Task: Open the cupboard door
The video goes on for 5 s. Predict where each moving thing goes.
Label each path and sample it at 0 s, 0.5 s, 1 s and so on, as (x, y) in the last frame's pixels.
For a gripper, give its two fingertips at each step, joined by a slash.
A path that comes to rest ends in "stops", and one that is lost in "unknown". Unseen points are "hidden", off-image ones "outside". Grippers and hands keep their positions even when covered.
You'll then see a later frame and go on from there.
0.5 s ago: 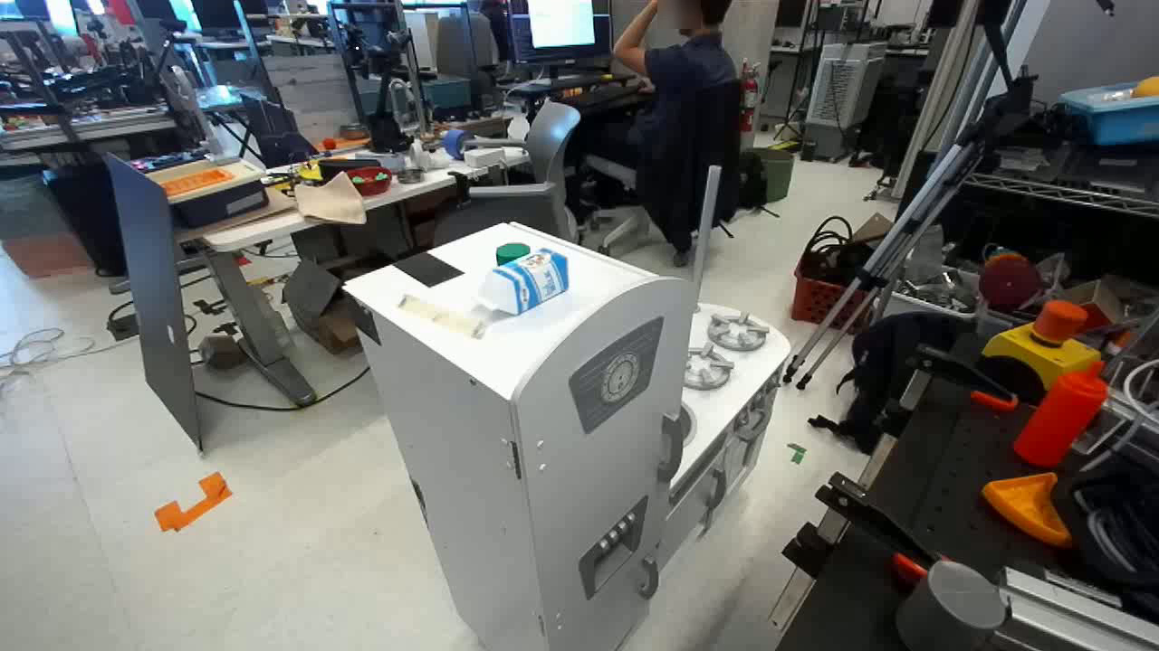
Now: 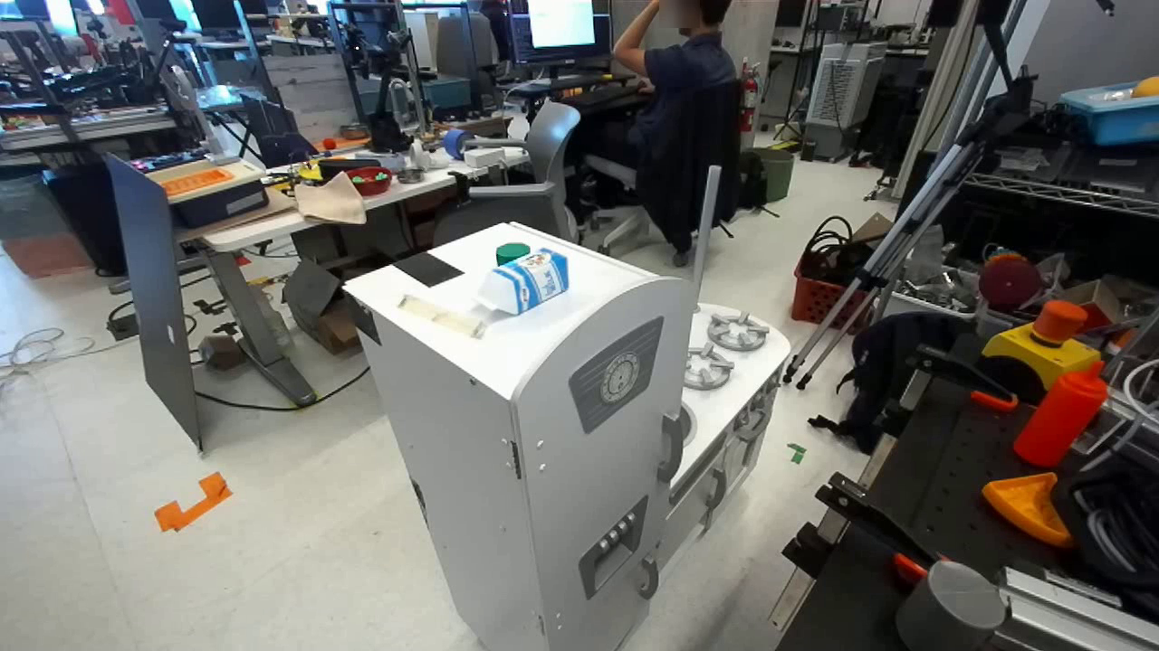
grey toy fridge door: (603, 470) (603, 470) (603, 470) (603, 470) (603, 470) (603, 470) (603, 470) (603, 470) (605, 470) (620, 466) (647, 500)
gripper: (992, 22)/(946, 27) (992, 22)/(946, 27) (992, 22)/(946, 27) (992, 22)/(946, 27) (992, 22)/(946, 27) (960, 48)/(919, 56) (806, 171)/(774, 190) (711, 230)/(678, 254) (678, 268)/(644, 303) (684, 274)/(660, 323) (731, 338)/(718, 400)

